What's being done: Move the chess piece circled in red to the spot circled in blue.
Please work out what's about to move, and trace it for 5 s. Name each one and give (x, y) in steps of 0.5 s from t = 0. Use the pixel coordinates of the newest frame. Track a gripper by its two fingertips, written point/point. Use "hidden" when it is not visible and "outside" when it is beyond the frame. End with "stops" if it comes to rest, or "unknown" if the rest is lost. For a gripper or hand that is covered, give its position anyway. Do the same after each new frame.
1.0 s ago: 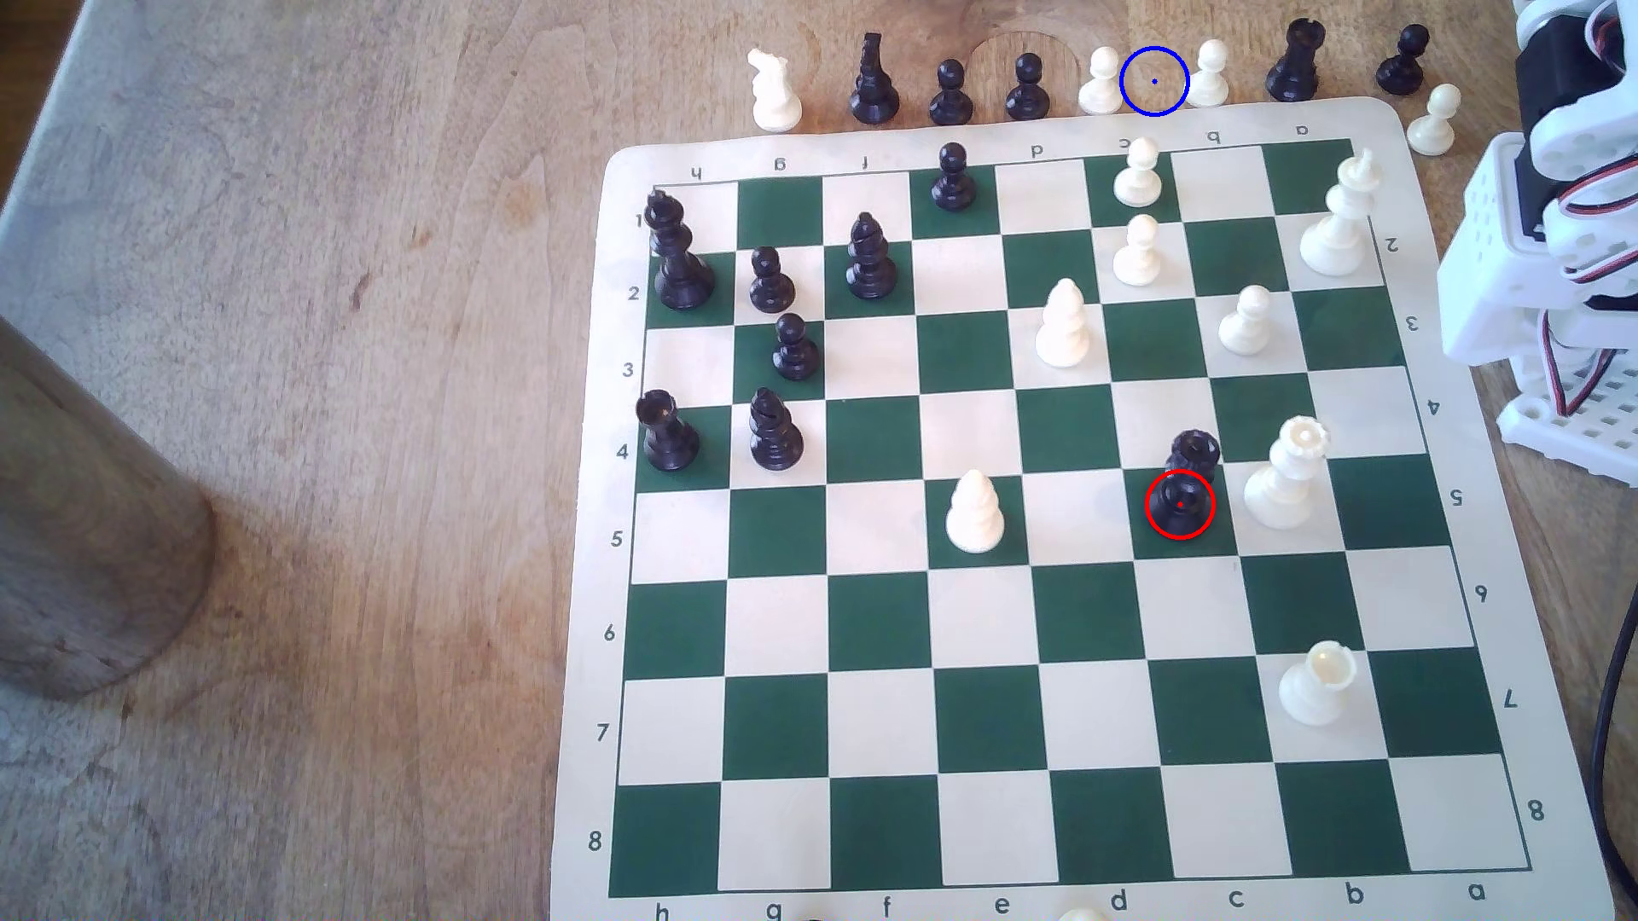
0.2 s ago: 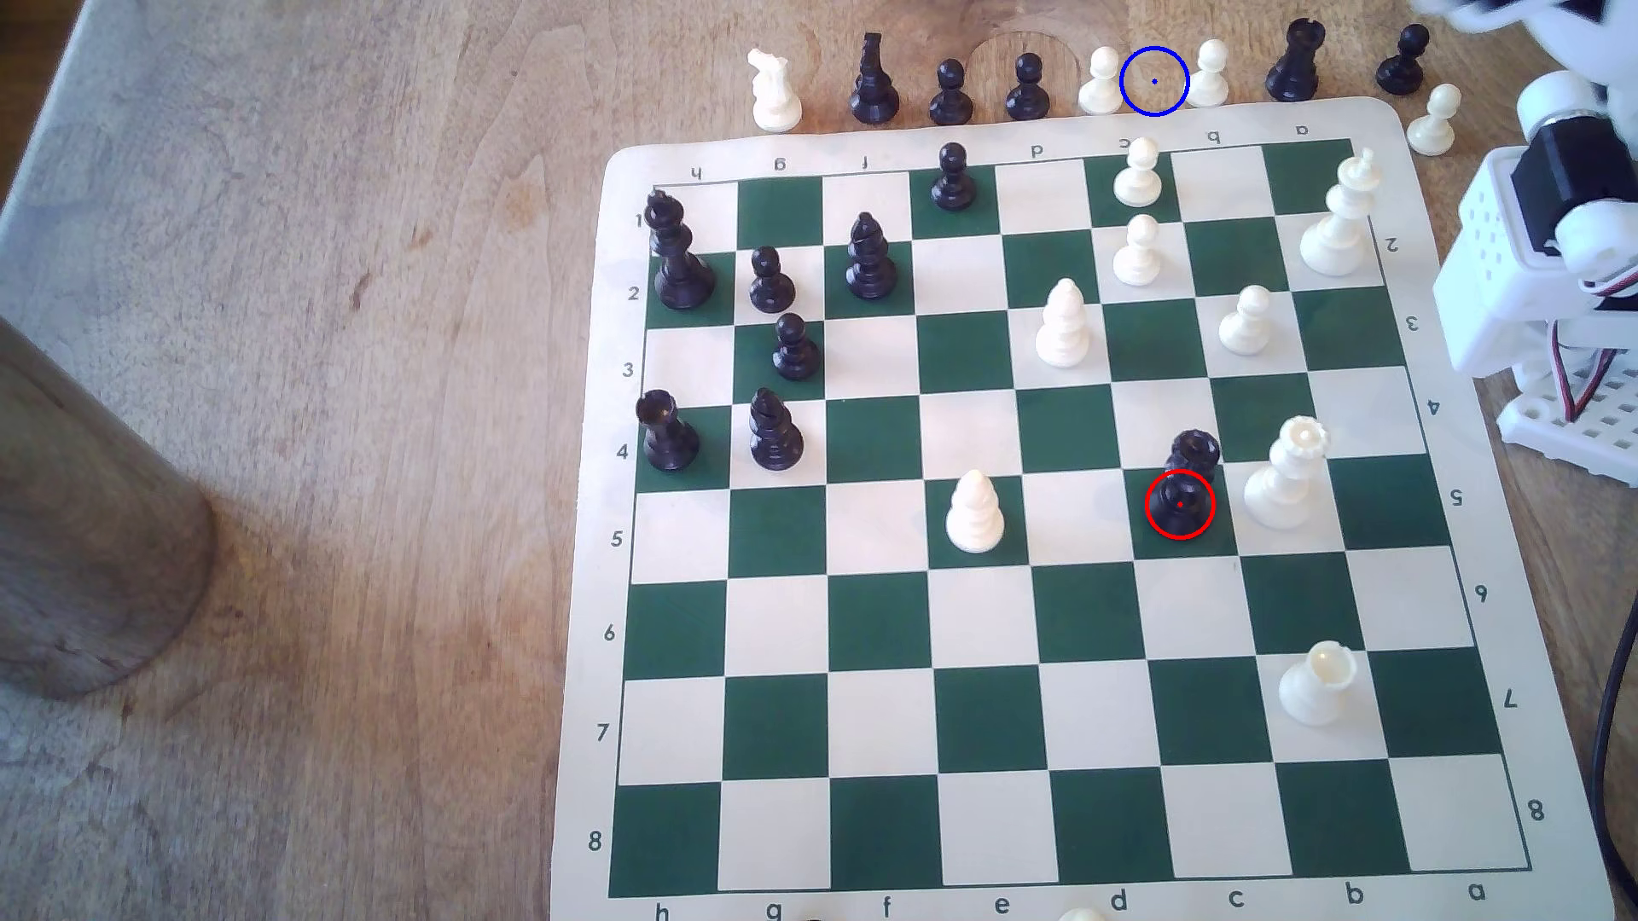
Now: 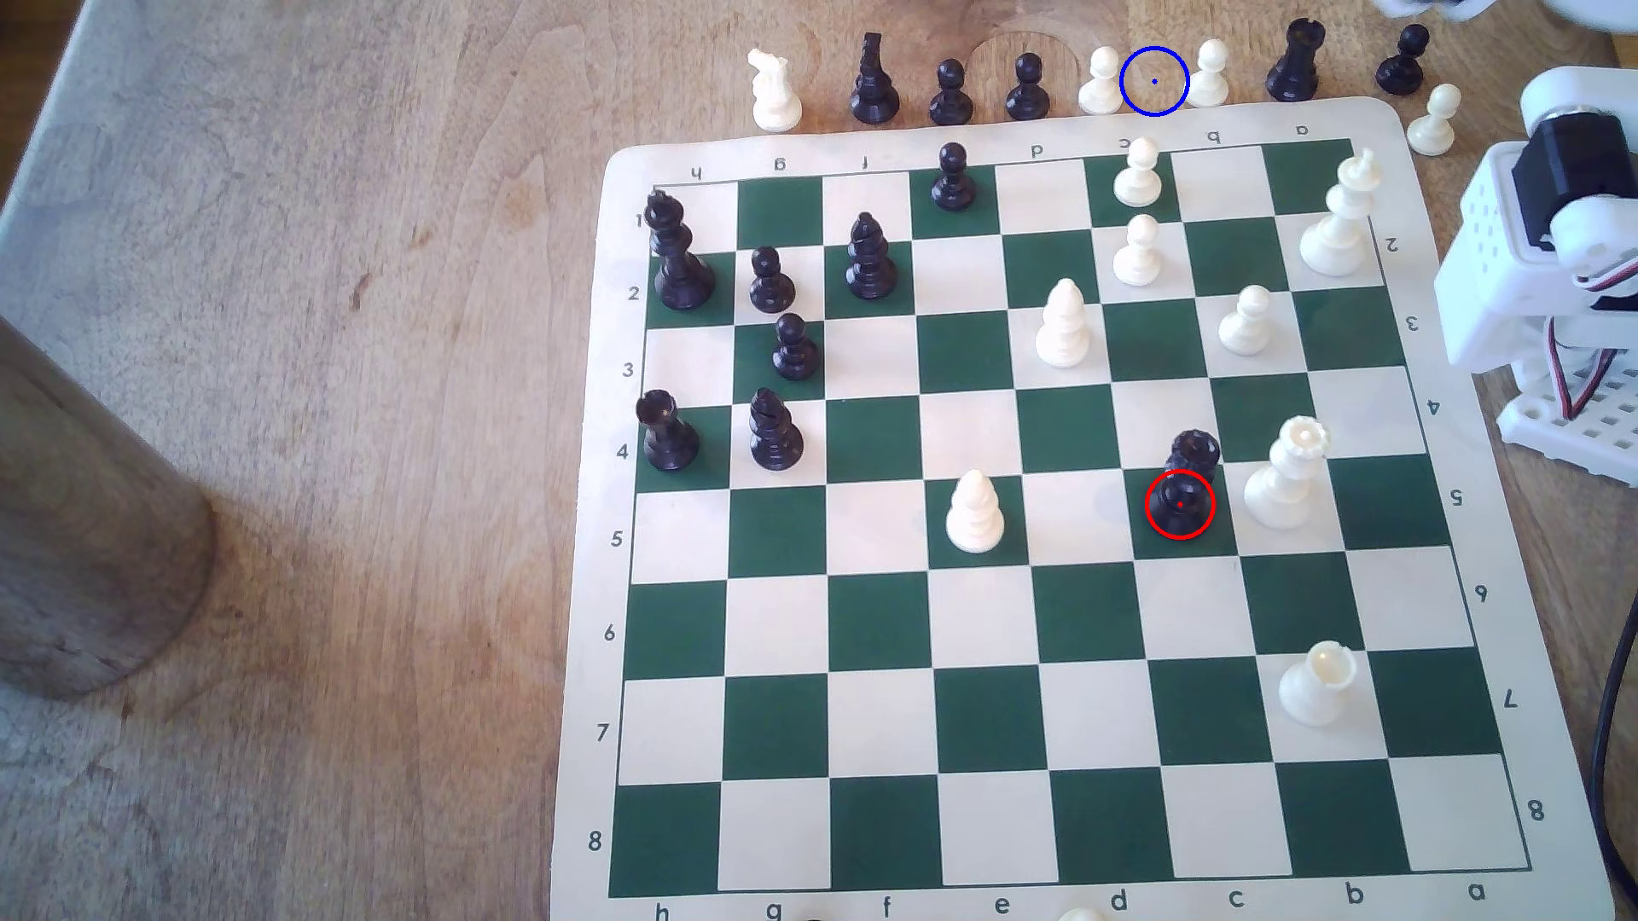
black chess queen: (1185, 484) (1185, 484) (1185, 484) (1185, 484) (1185, 484) (1185, 484) (1185, 484) (1178, 472) (1140, 374) (1145, 128) (1178, 7)
gripper: outside (1237, 108)/(1237, 109) (1270, 368)/(1305, 416) (1238, 400)/(1270, 455) (1196, 421)/(1220, 468) (1204, 440)/(1228, 486) (1164, 440)/(1183, 485) (1198, 460)/(1206, 476) (1151, 335)/(1157, 352) (1188, 87)/(1186, 103) outside

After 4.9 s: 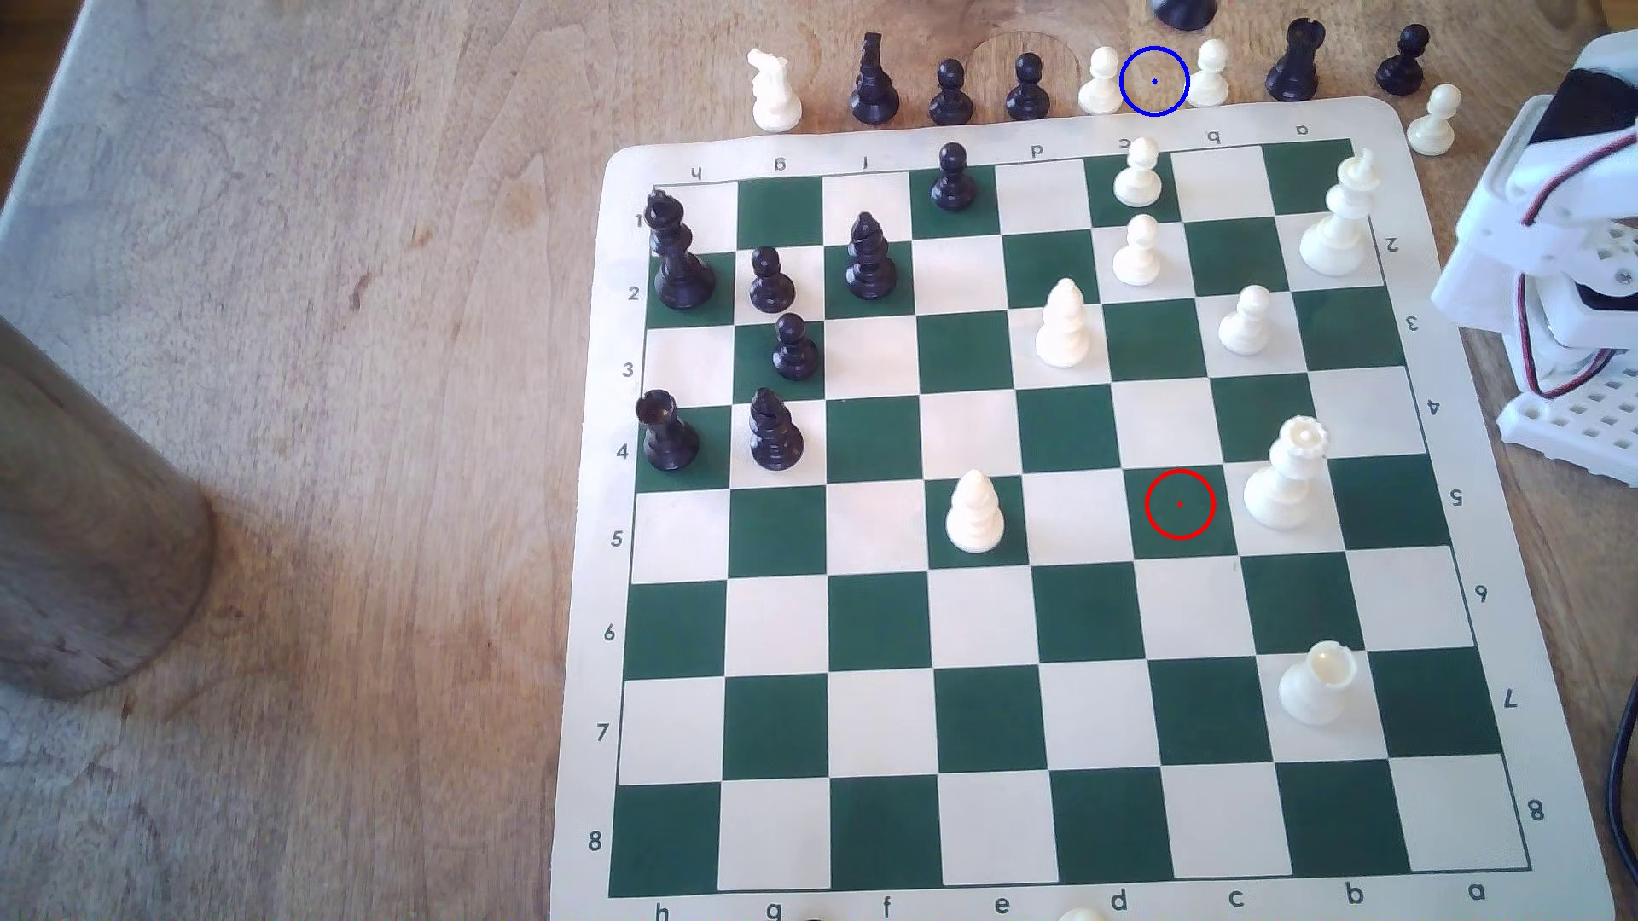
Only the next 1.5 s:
black chess queen: (1180, 5) (1170, 15) (1163, 33) (1157, 51)
gripper: outside outside outside/(1180, 1) (1172, 17)/(1165, 28)

